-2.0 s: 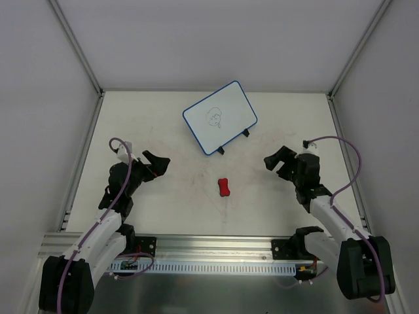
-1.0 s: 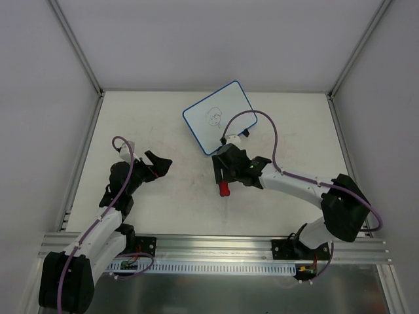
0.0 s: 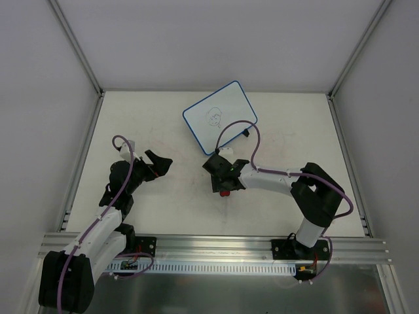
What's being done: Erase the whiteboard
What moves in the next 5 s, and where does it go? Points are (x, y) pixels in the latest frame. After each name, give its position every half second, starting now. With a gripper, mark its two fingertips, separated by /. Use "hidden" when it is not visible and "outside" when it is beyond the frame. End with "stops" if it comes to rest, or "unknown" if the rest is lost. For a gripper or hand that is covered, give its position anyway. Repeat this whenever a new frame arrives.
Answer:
red bone-shaped eraser: (224, 187) (223, 187) (225, 183) hidden (213, 132) (211, 123) (207, 119) (205, 118) stops
left gripper: (173, 160)/(166, 174) (174, 160)/(166, 174) (175, 159)/(166, 173) (178, 150)/(168, 167) (185, 133)/(175, 147) (189, 119)/(180, 131) (192, 113)/(183, 125) (193, 116)/(184, 127) (193, 117)/(187, 124) stops
right gripper: (215, 192)/(230, 190) (216, 191)/(228, 189) (220, 186)/(231, 184) (218, 160)/(228, 158) (215, 141)/(213, 124) (213, 131)/(211, 114) (209, 127)/(209, 112) (207, 125)/(207, 111) stops

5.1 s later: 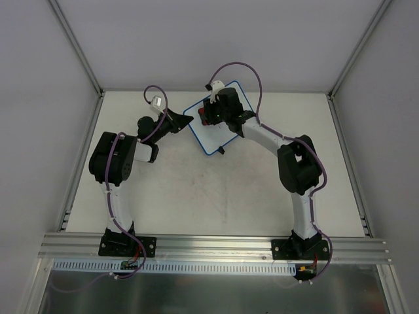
red bone-shaped eraser: (204, 116) (215, 111) (226, 108) (224, 111) (199, 119) (208, 118) (226, 114) (220, 117) (210, 124) (212, 124) (226, 127)
right gripper: (206, 124)/(205, 109) (217, 118)/(216, 104) (229, 115)/(228, 101) (227, 117)/(226, 104) (201, 126)/(200, 112) (210, 124)/(211, 111) (227, 120)/(230, 107) (222, 123)/(223, 110) (212, 130)/(211, 116) (214, 130)/(215, 116) (227, 132)/(228, 120)

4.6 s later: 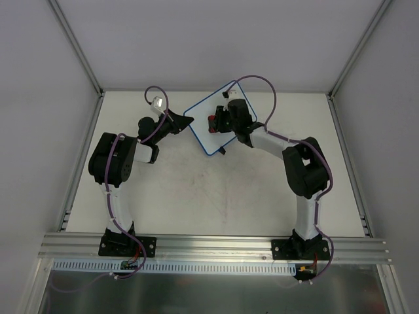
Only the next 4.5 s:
red bone-shaped eraser: (213, 124) (228, 127) (237, 137) (237, 156) (235, 176) (233, 181) stops
left gripper: (194, 118)/(190, 122) (194, 118)/(190, 122) (195, 118)/(191, 123) (196, 118)/(192, 123) (197, 119)/(192, 124) (199, 120)/(192, 127) (199, 122)/(189, 131) (191, 128)/(181, 141) (178, 135)/(170, 149) (169, 145)/(164, 159)
right gripper: (215, 130)/(215, 116) (229, 132)/(230, 120) (236, 140)/(240, 133) (234, 158)/(243, 159) (231, 177)/(241, 175) (226, 183)/(241, 180) (226, 180)/(241, 176) (239, 174)/(253, 173) (252, 176)/(265, 177) (259, 180)/(271, 183)

